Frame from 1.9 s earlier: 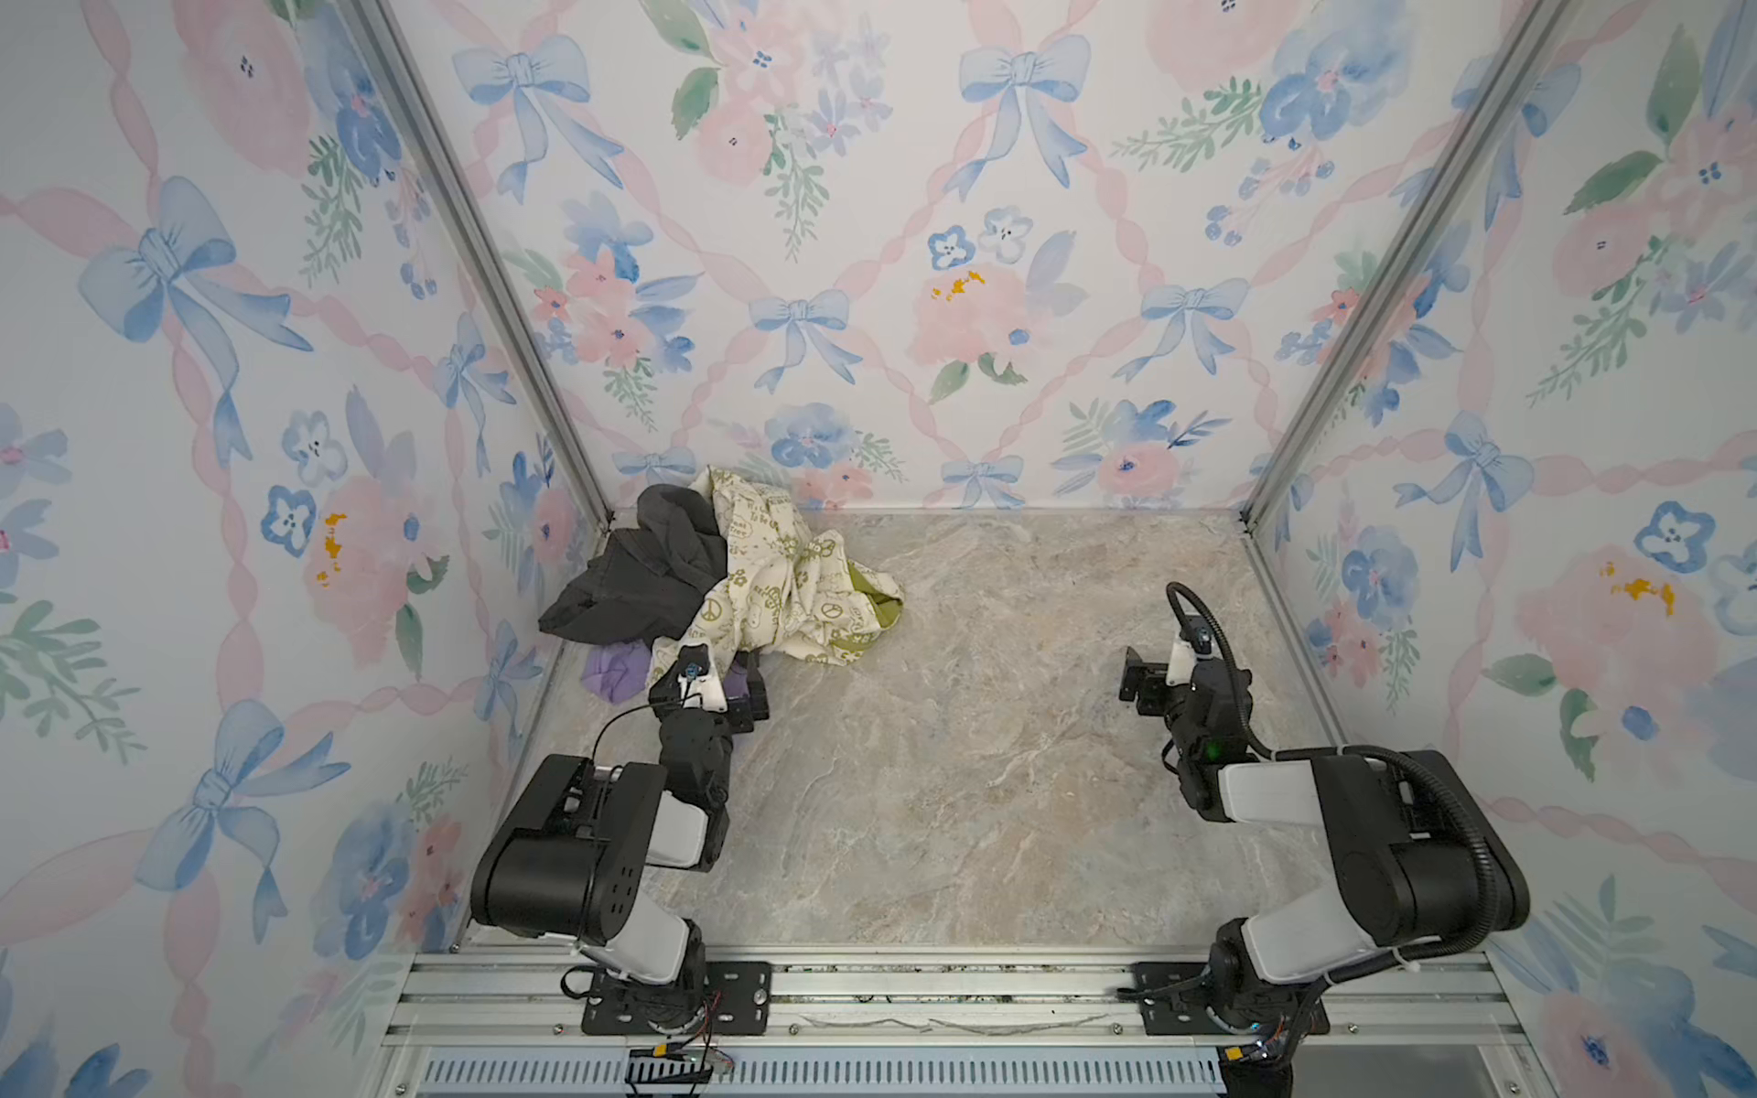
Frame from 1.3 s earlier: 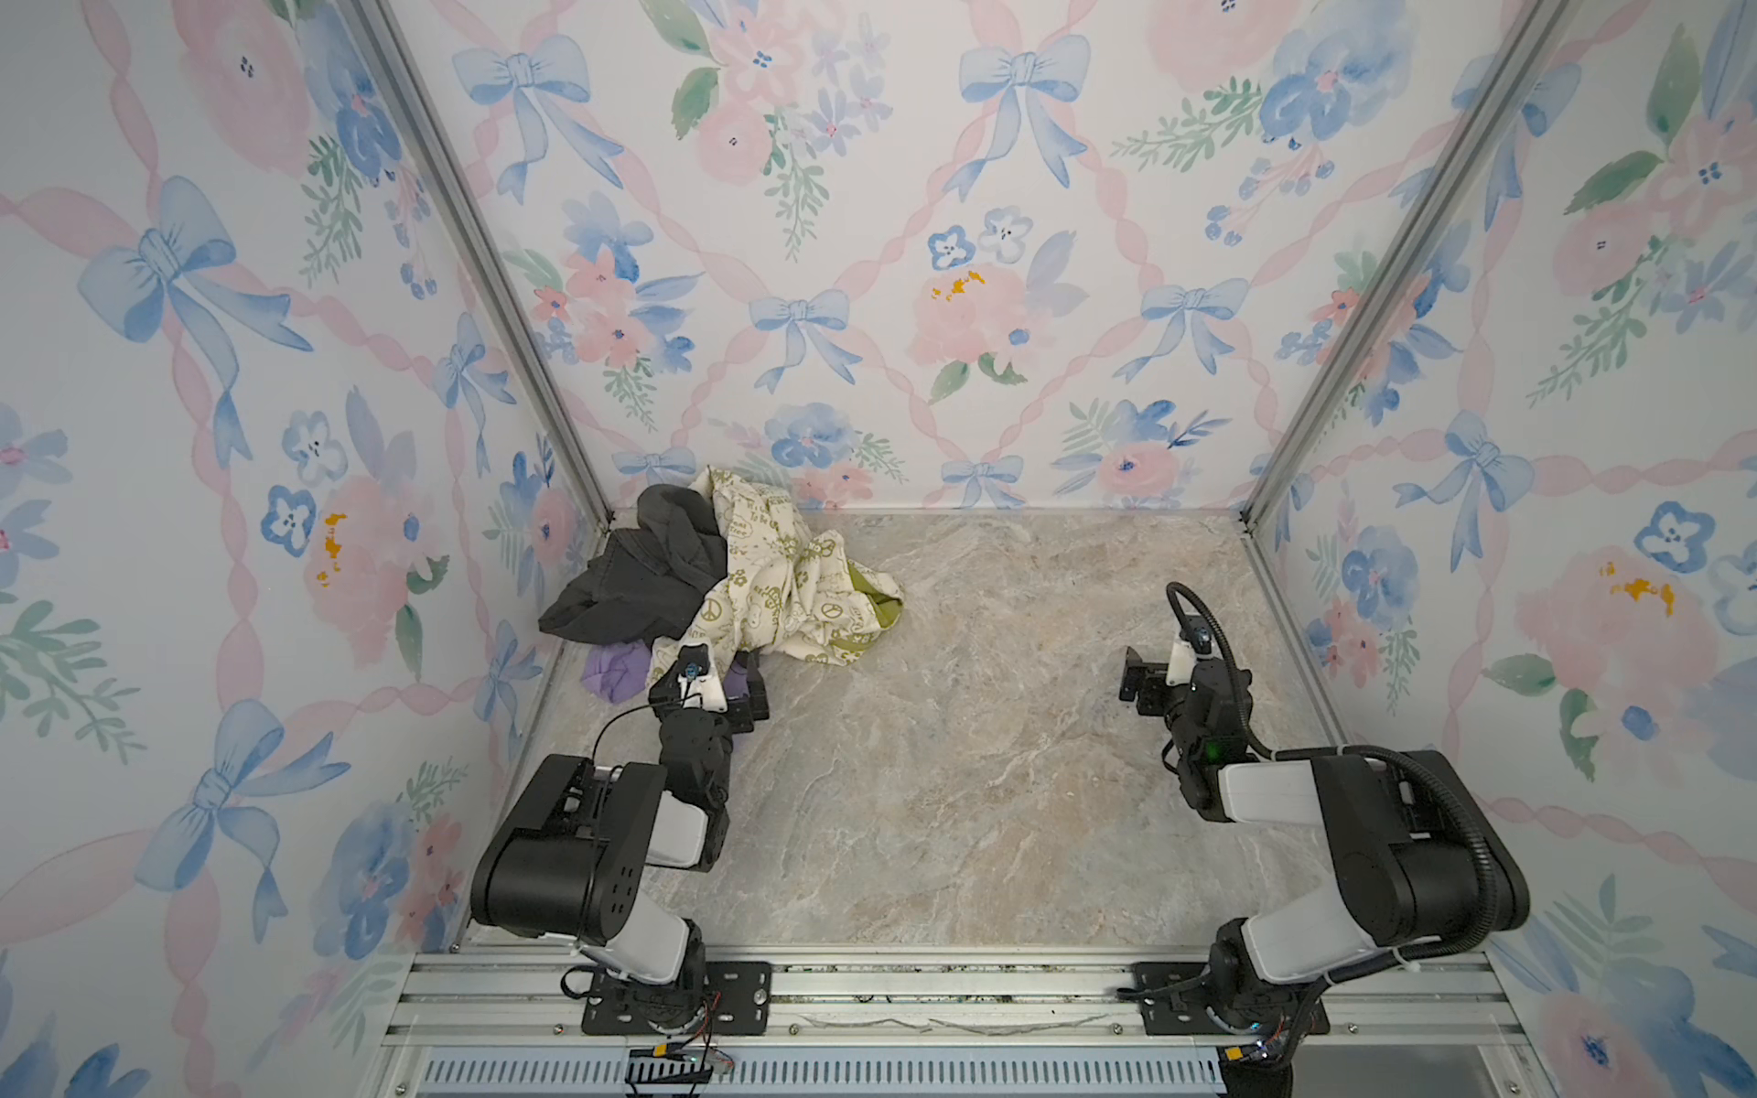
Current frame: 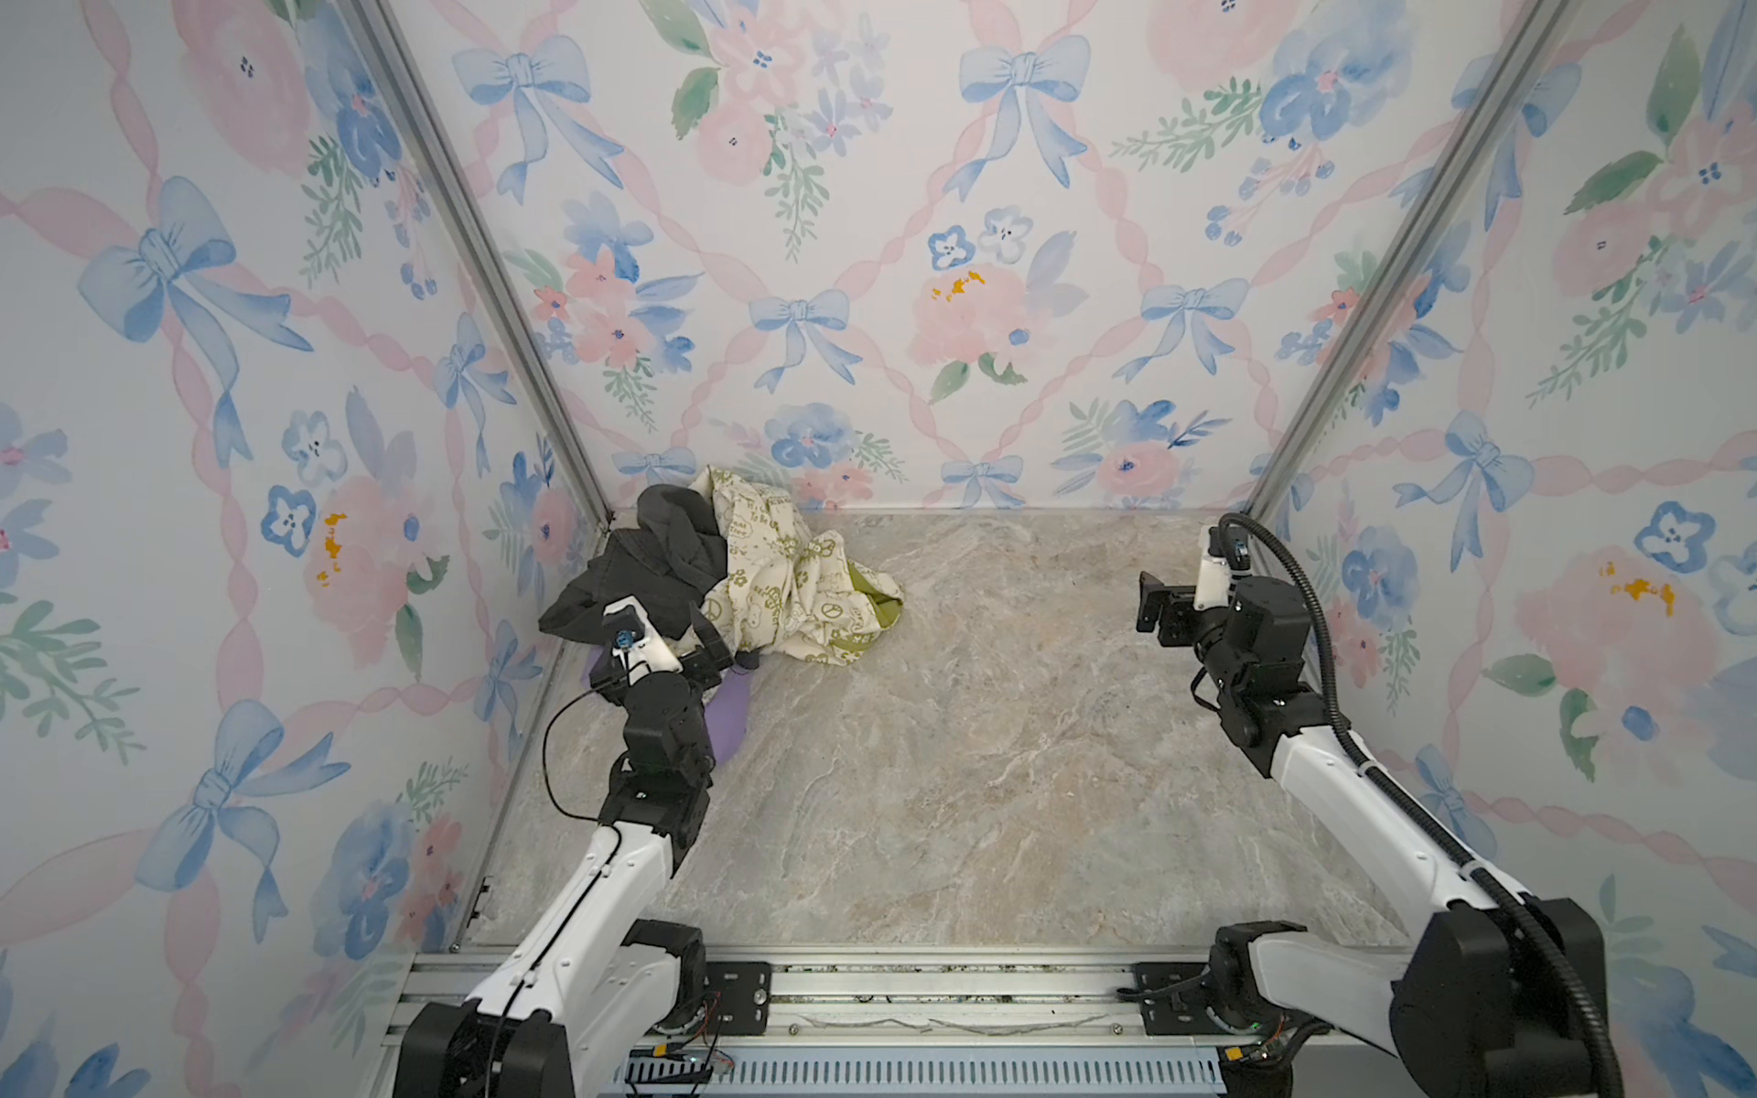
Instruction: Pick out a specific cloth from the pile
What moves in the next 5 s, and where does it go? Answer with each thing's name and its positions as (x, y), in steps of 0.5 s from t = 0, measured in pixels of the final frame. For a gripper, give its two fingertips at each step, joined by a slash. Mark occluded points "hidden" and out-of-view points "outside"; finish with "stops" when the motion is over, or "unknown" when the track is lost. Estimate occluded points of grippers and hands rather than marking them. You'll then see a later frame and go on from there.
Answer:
purple cloth: (675, 697) (675, 697) (675, 697) (675, 697) (675, 697) (675, 697) (676, 693) (681, 674) (685, 655) (687, 639) (678, 637)
robot's left gripper: (617, 636)/(692, 605) (631, 695)/(695, 654) (669, 738)/(723, 695) (697, 769)/(745, 730) (686, 775)/(727, 740) (684, 762)/(722, 735) (699, 758)/(711, 751) (708, 688)/(710, 687) (694, 626)/(696, 624) (677, 566)/(679, 564) (667, 538)/(669, 536)
robot's right gripper: (1141, 576)/(1216, 574) (1048, 612)/(1114, 587) (1060, 638)/(1129, 611) (1044, 645)/(1109, 618) (1014, 654)/(1076, 626) (1011, 645)/(1073, 619) (996, 632)/(1058, 608) (978, 627)/(1038, 602) (953, 642)/(1012, 611) (941, 632)/(999, 598) (928, 636)/(985, 600)

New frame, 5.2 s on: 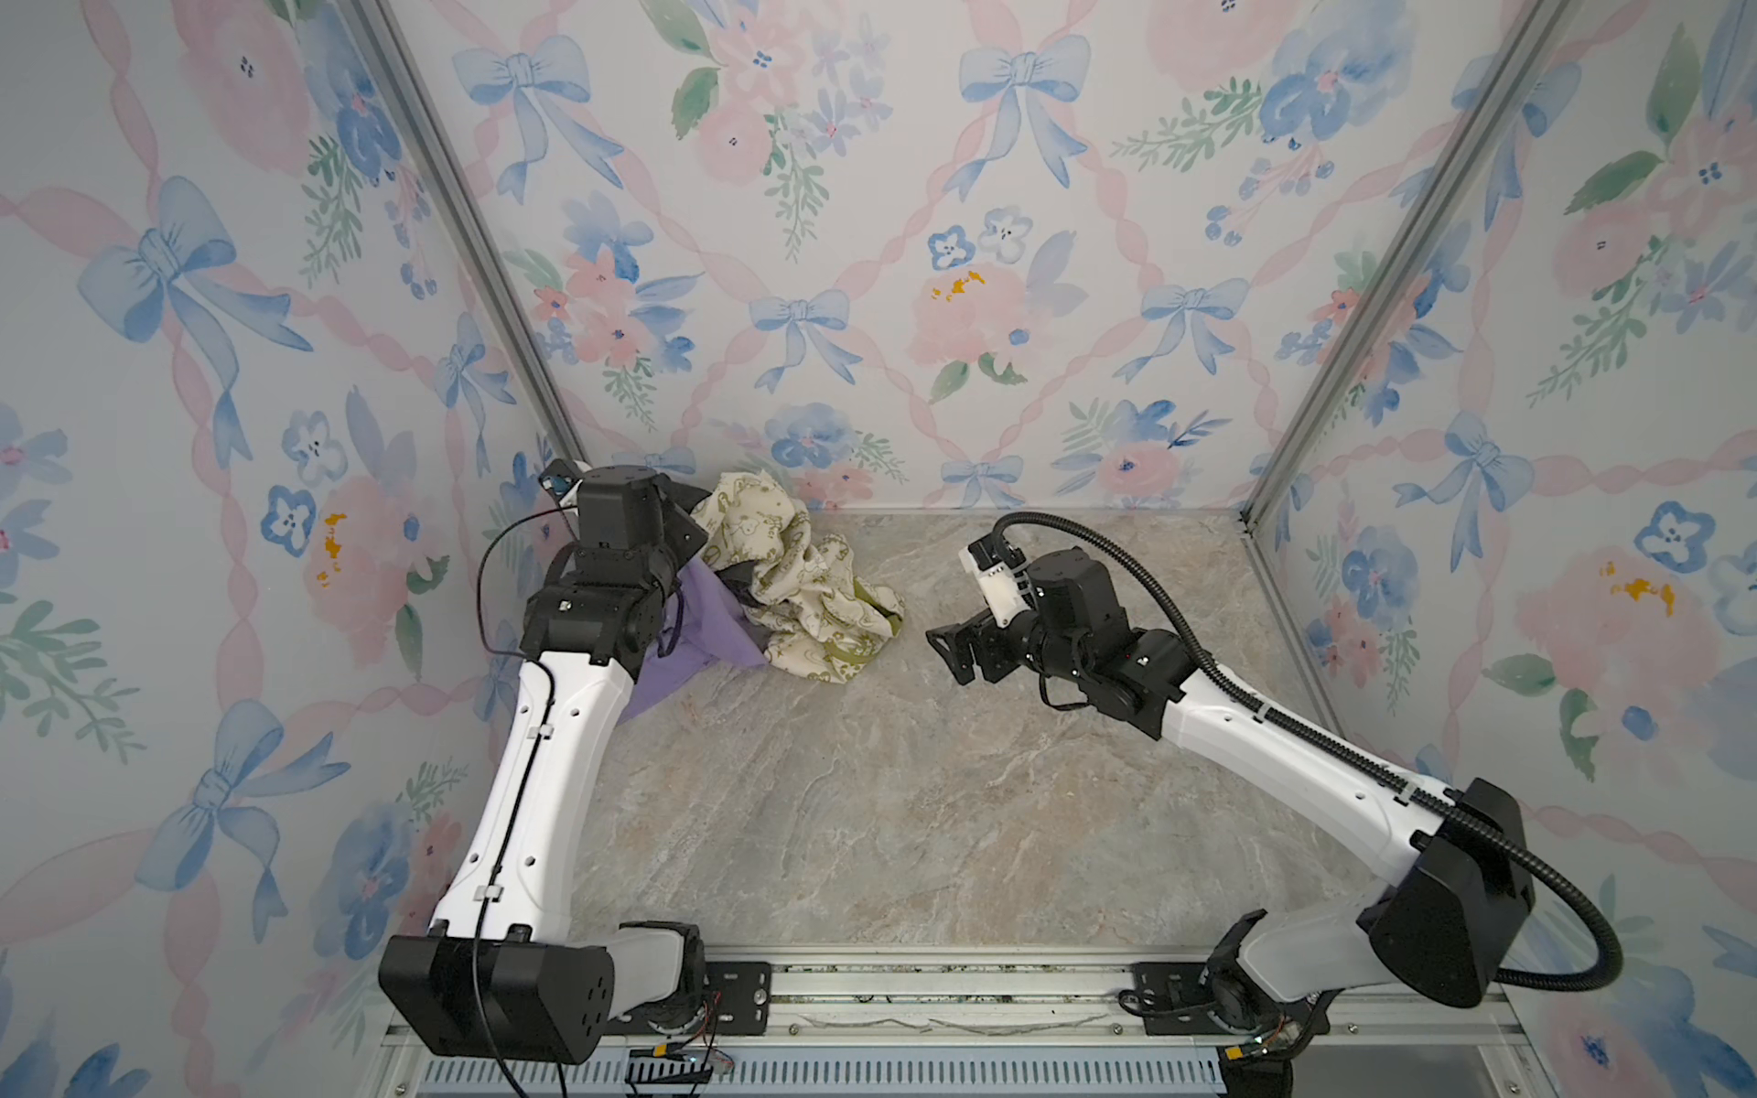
purple cloth: (675, 637) (673, 632) (684, 654) (731, 650) (798, 602) (849, 640) (900, 681) (910, 692) (909, 692) (904, 685) (897, 676)
dark grey cloth: (648, 557) (655, 553) (659, 562) (663, 586) (667, 614) stops
robot's left gripper: (663, 524)/(664, 522) (651, 485)/(653, 483) (642, 416)/(643, 414) (647, 320)/(649, 319) (771, 341)/(773, 340) (937, 469)/(939, 469) (981, 574)/(1046, 597) (828, 549)/(901, 545) (759, 643)/(809, 628) (782, 668)/(810, 660) (819, 613)/(821, 612)
robot's right gripper: (928, 636)/(985, 600) (927, 638)/(983, 601) (926, 639)/(982, 602) (925, 640)/(981, 602) (930, 622)/(988, 582) (1002, 578)/(1069, 547) (1106, 556)/(1181, 559) (1082, 558)/(1151, 563) (1049, 562)/(1116, 562) (1044, 561)/(1110, 560) (1035, 564)/(1099, 560)

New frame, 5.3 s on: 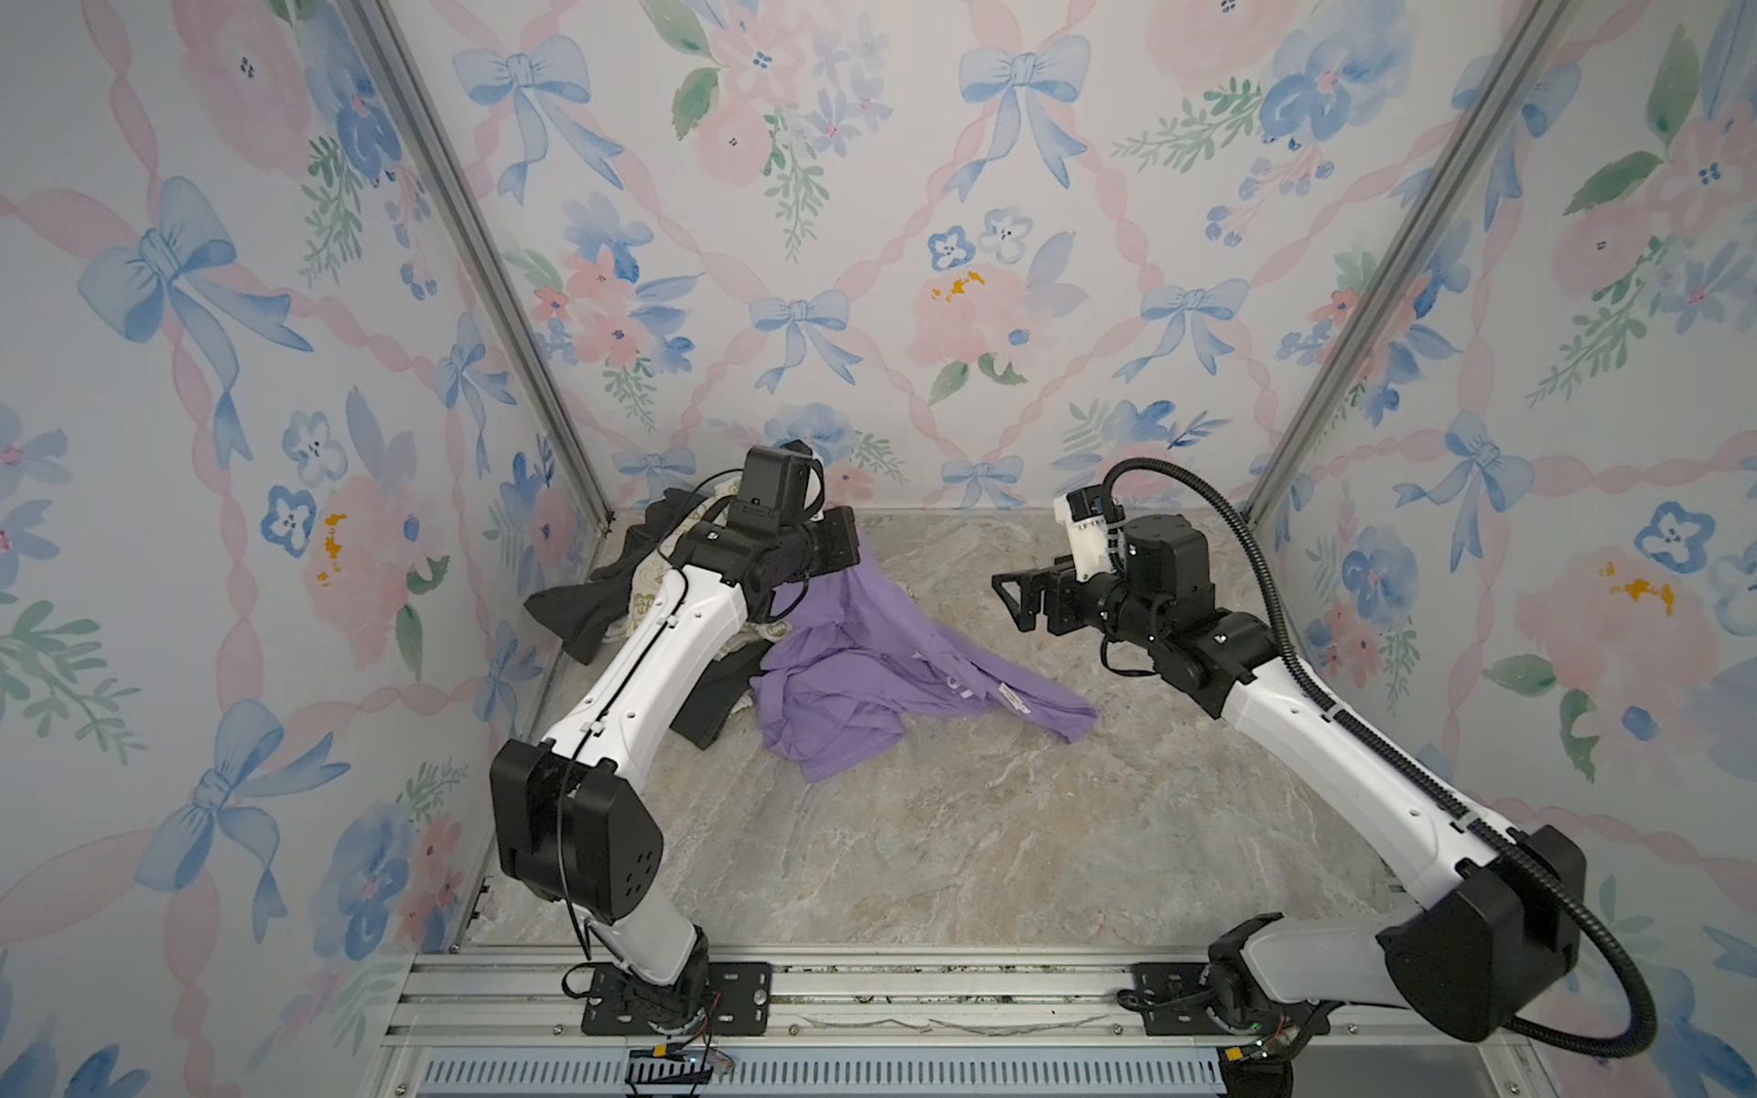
purple cloth: (892, 670) (900, 667) (904, 666) (908, 665) (930, 654) (1025, 600) (1109, 540) (1140, 486) (1132, 552) (1118, 597) (1114, 611)
robot's left gripper: (853, 542)/(855, 542) (928, 531)/(931, 531) (955, 538)/(956, 538) (953, 532)/(957, 532) (895, 506)/(936, 509) (856, 509)/(922, 512) (842, 506)/(909, 508) stops
robot's right gripper: (994, 580)/(1054, 563) (940, 603)/(979, 568) (931, 591)/(961, 565) (940, 564)/(942, 563) (985, 545)/(987, 544) (1114, 460)/(1116, 459) (1174, 325)/(1177, 325) (1295, 246)/(1298, 246) (1222, 385)/(1225, 386) (1187, 508)/(1189, 508) (1183, 651)/(1188, 652)

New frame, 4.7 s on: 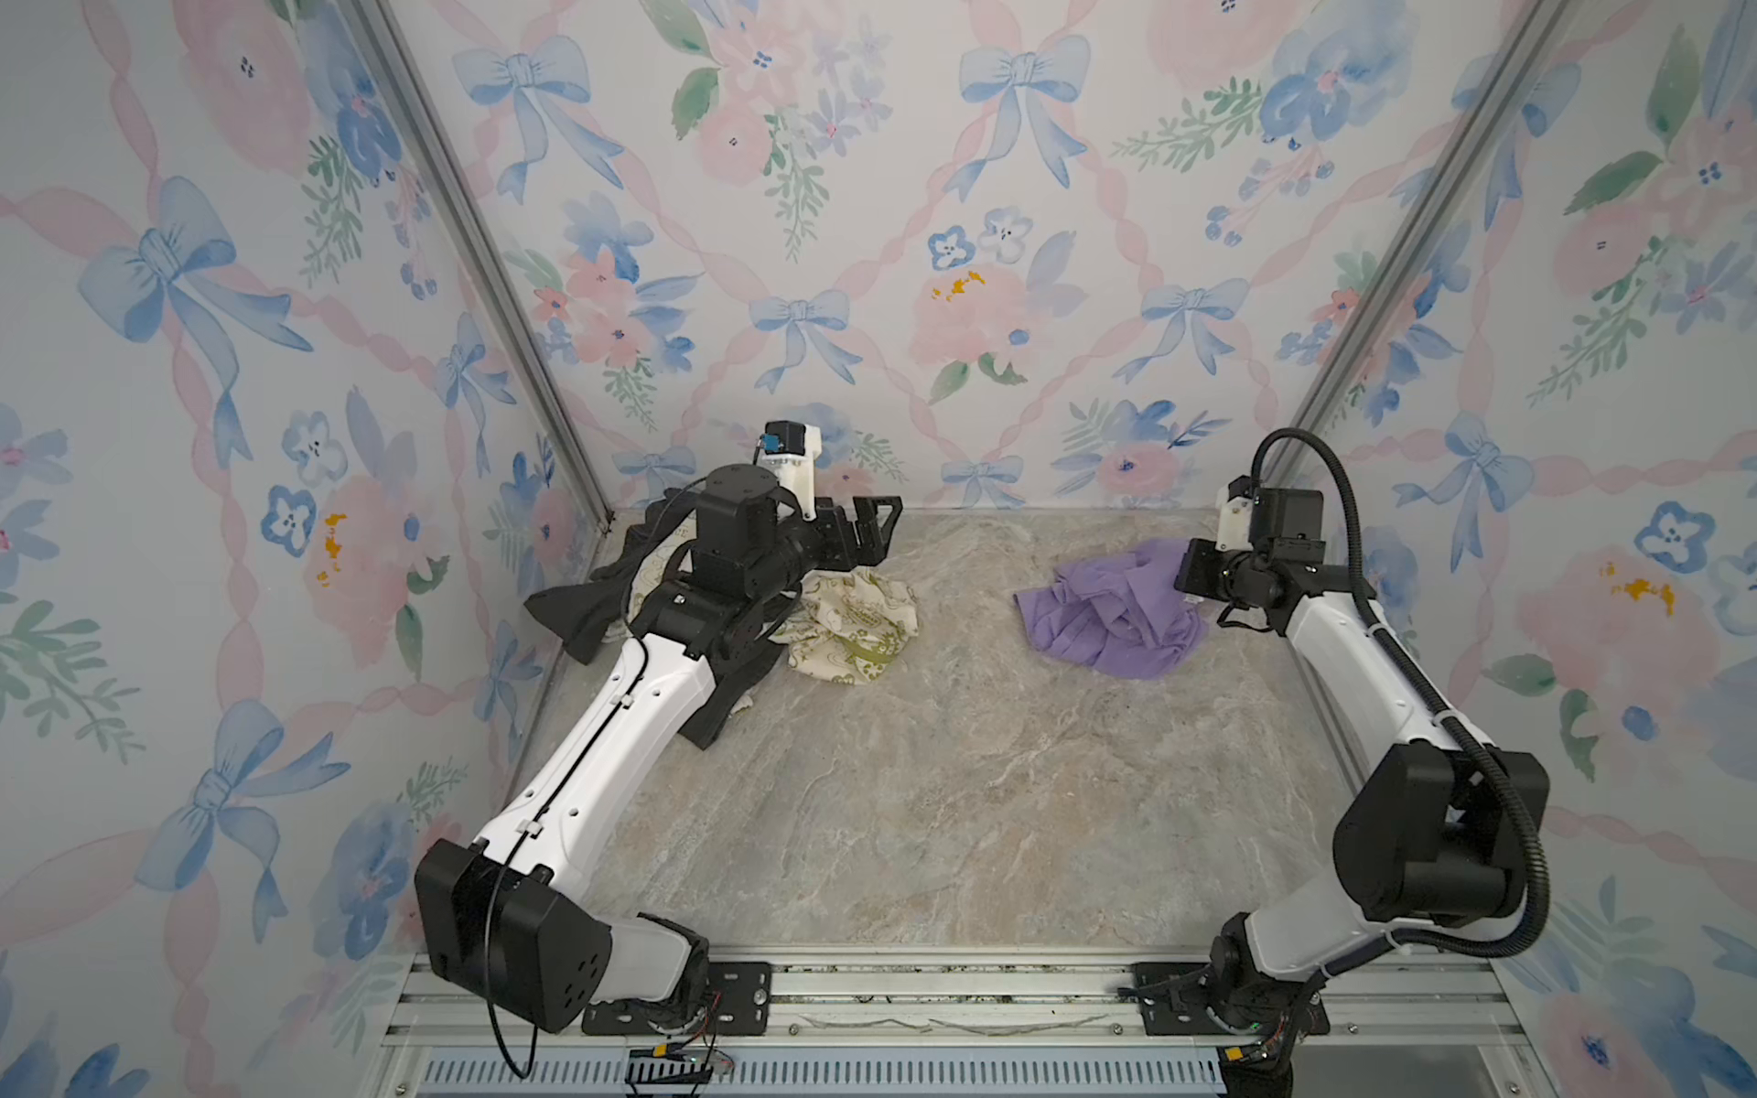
robot's left gripper: (833, 504)/(898, 503) (835, 517)/(898, 514) (825, 524)/(889, 522) (806, 525)/(870, 520) (792, 522)/(858, 517) (711, 574)/(787, 566) (664, 660)/(740, 649) (656, 692)/(729, 677) (656, 677)/(726, 658) (662, 668)/(731, 652) (669, 671)/(740, 659)
robot's right gripper: (1184, 564)/(1186, 564) (1184, 678)/(1191, 680) (1168, 716)/(1204, 725) (1215, 658)/(1275, 677) (1235, 545)/(1305, 568) (1191, 540)/(1271, 547) (1135, 632)/(1205, 629) (1130, 668)/(1198, 669) (1125, 659)/(1192, 660) stops

